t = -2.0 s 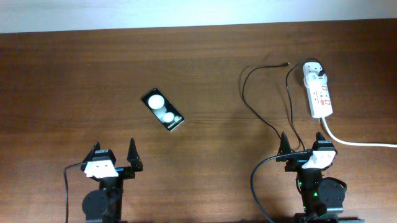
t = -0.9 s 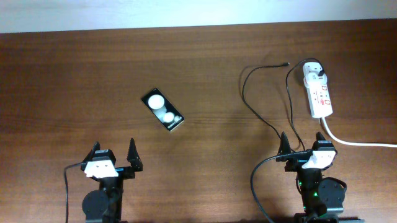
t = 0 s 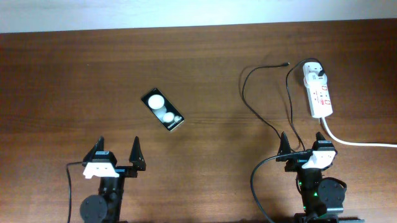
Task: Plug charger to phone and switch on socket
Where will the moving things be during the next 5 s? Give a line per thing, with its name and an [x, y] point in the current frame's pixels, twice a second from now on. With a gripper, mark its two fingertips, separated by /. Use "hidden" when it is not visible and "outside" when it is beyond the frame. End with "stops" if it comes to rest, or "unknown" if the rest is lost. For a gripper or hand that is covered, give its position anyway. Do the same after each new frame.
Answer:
black smartphone: [163, 110] [163, 110] [163, 110] [163, 110] [163, 110] [163, 110] [162, 108] [160, 104] [155, 115] [153, 122] [167, 116]
robot's left gripper: [102, 139]/[135, 138] [92, 119]/[128, 113] [129, 111]/[159, 95] [151, 115]/[173, 101] [150, 113]/[171, 99] [152, 119]/[172, 103] [156, 116]/[171, 104] [144, 107]/[162, 92] [115, 148]/[137, 130] [143, 123]/[162, 106] [155, 117]/[171, 98]
robot's right gripper: [284, 133]/[317, 133] [284, 133]/[317, 133] [284, 133]/[317, 133] [284, 133]/[317, 133] [284, 133]/[317, 133] [284, 133]/[317, 133] [284, 133]/[317, 133] [284, 133]/[317, 133] [284, 133]/[317, 133] [255, 151]/[254, 156] [238, 134]/[249, 132]

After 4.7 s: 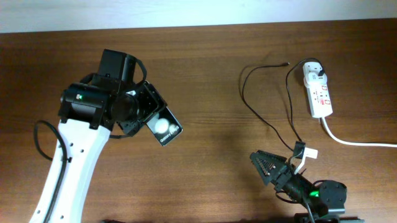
black smartphone: [156, 119] [175, 115] [190, 111] [191, 110] [191, 110] [191, 115] [191, 117] [192, 120] [191, 124] [189, 132] [187, 138]
robot's left gripper: [145, 121]/[164, 104] [167, 112]/[182, 93] [179, 117]/[194, 99] [177, 119]/[196, 97] [92, 176]/[120, 149] [178, 129]/[184, 104] [183, 125]/[185, 108] [183, 116]/[183, 110] [167, 136]/[167, 136] [185, 125]/[186, 124] [187, 132]/[187, 132]
robot's right gripper: [252, 155]/[257, 152] [198, 134]/[215, 127] [184, 114]/[192, 113] [188, 114]/[188, 114] [201, 109]/[201, 110] [196, 127]/[196, 128] [192, 125]/[192, 125] [189, 122]/[189, 122] [203, 133]/[218, 155] [247, 158]/[272, 178] [246, 163]/[270, 182]

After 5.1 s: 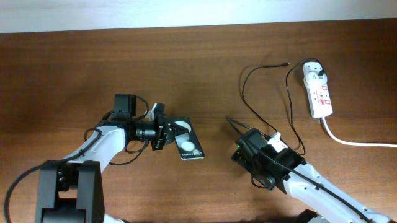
black smartphone: [187, 138] [187, 138] [187, 138] [187, 138] [187, 138] [187, 138] [187, 138] [187, 138] [187, 130] [184, 115] [181, 98]
black charger cable: [279, 102] [279, 102] [279, 102] [280, 109] [281, 117] [282, 124] [286, 126] [287, 127] [286, 125] [278, 130] [269, 136]
robot's left gripper: [187, 132]/[187, 132] [187, 132]/[187, 132] [187, 132]/[187, 132] [187, 132]/[187, 132] [187, 132]/[187, 132] [187, 132]/[187, 132] [187, 132]/[187, 132] [187, 132]/[187, 132] [187, 132]/[187, 132] [187, 91]/[187, 91] [183, 87]/[183, 87]
robot's right gripper: [240, 156]/[264, 175] [244, 92]/[270, 105] [244, 78]/[251, 82] [210, 124]/[224, 122] [232, 91]/[246, 94] [229, 113]/[240, 111] [223, 114]/[233, 112] [228, 111]/[233, 110] [231, 113]/[231, 113] [214, 146]/[214, 146] [204, 140]/[204, 140]

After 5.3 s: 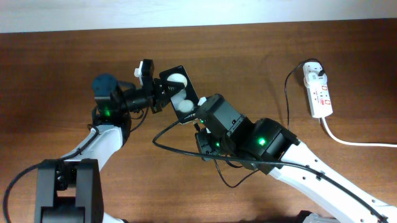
black smartphone: [180, 94] [180, 94] [177, 92] [189, 95] [212, 102] [217, 108] stops
black charger cable: [267, 138] [266, 137] [265, 136] [268, 139] [274, 142] stops
robot's left gripper: [183, 87]/[183, 87] [184, 88]/[184, 88] [181, 87]/[181, 87] [192, 99]/[192, 99] [225, 74]/[225, 74] [215, 105]/[219, 104] [207, 107]/[229, 100] [205, 104]/[227, 99] [161, 101]/[190, 99] [97, 112]/[139, 104] [68, 188]/[111, 177]
robot's right gripper: [202, 139]/[203, 139] [201, 138]/[201, 138] [195, 133]/[195, 133] [196, 134]/[221, 123] [268, 165]/[303, 149] stops

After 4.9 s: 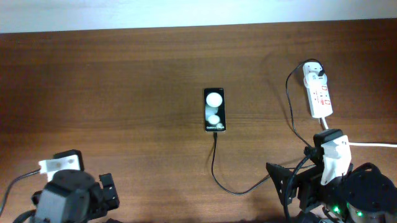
robot's left gripper: [66, 187]/[110, 175] [57, 203]/[100, 190] outside/[79, 216] outside [29, 197]/[59, 174] [87, 148]/[111, 133] [101, 147]/[126, 136] stops
robot's right gripper: [268, 165]/[304, 149] [268, 165]/[304, 149] [268, 165]/[304, 149] [265, 162]/[300, 146] [244, 145]/[282, 133] [249, 154]/[286, 142] [249, 156]/[285, 144] [290, 117]/[330, 127] [285, 110]/[315, 125] [308, 92]/[313, 95] [335, 90]/[335, 90]

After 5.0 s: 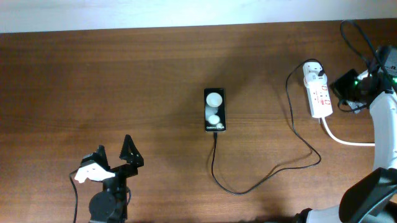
robot's right gripper: [335, 90]/[335, 90] [326, 87]/[326, 87] [333, 84]/[333, 84] [326, 86]/[326, 86] [325, 86]/[325, 86] [324, 86]/[324, 87] [323, 87]/[323, 87] [322, 101]/[322, 101] [340, 98]/[340, 98] [253, 87]/[279, 94] [263, 90]/[301, 94]

